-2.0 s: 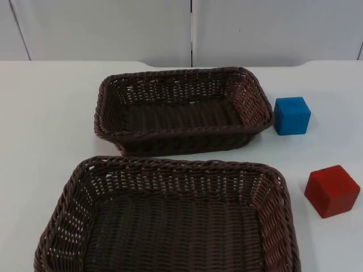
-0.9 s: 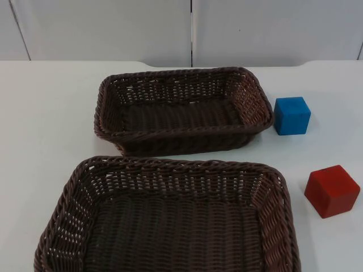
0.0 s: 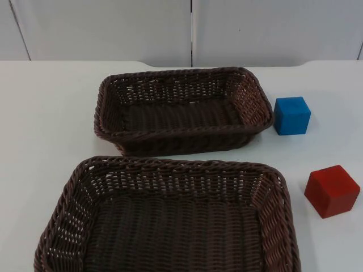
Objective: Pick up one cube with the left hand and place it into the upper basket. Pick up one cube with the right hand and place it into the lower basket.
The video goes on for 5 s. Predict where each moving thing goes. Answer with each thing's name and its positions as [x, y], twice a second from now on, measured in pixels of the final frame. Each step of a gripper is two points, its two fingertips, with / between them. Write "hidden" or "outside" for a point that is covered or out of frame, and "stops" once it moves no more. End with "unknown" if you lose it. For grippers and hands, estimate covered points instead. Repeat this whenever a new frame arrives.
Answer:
left gripper: outside outside outside outside outside [94, 7]/[95, 1] [203, 78]/[202, 73] [288, 142]/[285, 137] [343, 175]/[339, 169] [362, 196]/[362, 184] [362, 198]/[355, 175]

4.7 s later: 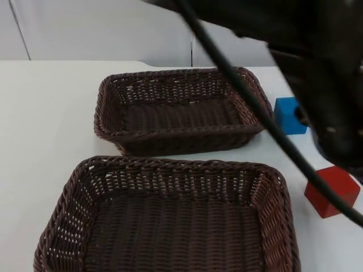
red cube: [332, 191] [332, 191] [332, 191] [332, 191] [334, 192] [344, 183] [362, 119] [361, 98] [306, 90] [239, 82] [181, 75]
left gripper: [362, 196]/[362, 176] [362, 199]/[350, 174] [362, 202]/[337, 173] [347, 208]/[322, 175] [344, 209]/[324, 180] [352, 193]/[336, 171] [362, 125]/[360, 107] [362, 103]/[355, 86] [312, 98]/[298, 79] [248, 92]/[235, 72] [190, 83]/[180, 65]

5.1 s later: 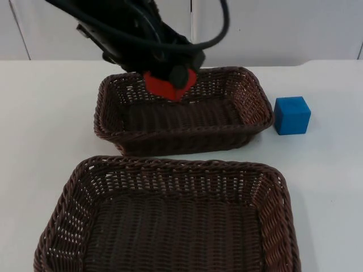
red cube: [170, 74] [162, 76] [169, 85] [177, 102] [178, 111] stops
left gripper: [179, 82]/[169, 64] [171, 83]/[161, 66] [177, 91]/[166, 76] [185, 108]/[173, 93] [189, 119]/[170, 99] [194, 97]/[168, 75] [197, 32]/[171, 24] [174, 15]/[160, 12] [134, 37]/[135, 30] [98, 45]/[99, 36] [89, 36]/[90, 28]

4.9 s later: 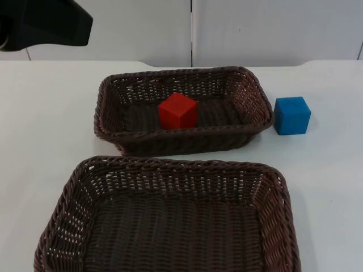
left gripper: [89, 36]/[90, 27] [89, 39]/[90, 30] [88, 41]/[89, 33] [88, 44]/[89, 36] stops
right gripper: outside outside outside outside outside outside [362, 87]/[348, 84] [336, 86]/[308, 95] [303, 97]/[283, 104] [298, 106]/[281, 110] [294, 114]/[278, 116]

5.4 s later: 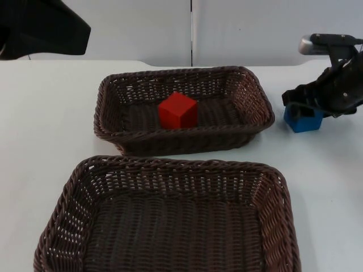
blue cube: [303, 113] [314, 67] [339, 3] hidden [358, 0] [326, 3] [261, 24] [242, 74] [222, 145] [189, 196] [178, 211]
right gripper: [294, 114]/[299, 106] [304, 69]/[310, 60] [335, 1]/[335, 0] outside outside [324, 6]/[322, 0] [253, 35]/[259, 11] [237, 92]/[241, 62] [217, 164]/[225, 134] [183, 214]/[196, 186] [173, 223]/[177, 198]

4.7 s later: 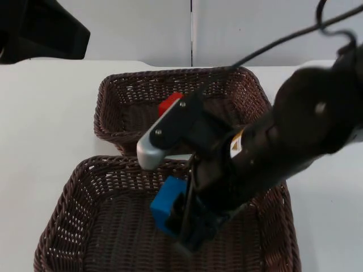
blue cube: [178, 208] [179, 212] [180, 217] stops
left gripper: [86, 49]/[87, 41] [86, 49]/[87, 41] [86, 49]/[87, 41] [86, 49]/[87, 41] [86, 48]/[87, 40] [75, 38]/[77, 29] outside outside outside outside outside
right gripper: [171, 226]/[186, 198] [174, 221]/[170, 198] [176, 216]/[155, 199] [167, 120]/[144, 111] [184, 14]/[168, 8] outside outside outside outside outside outside

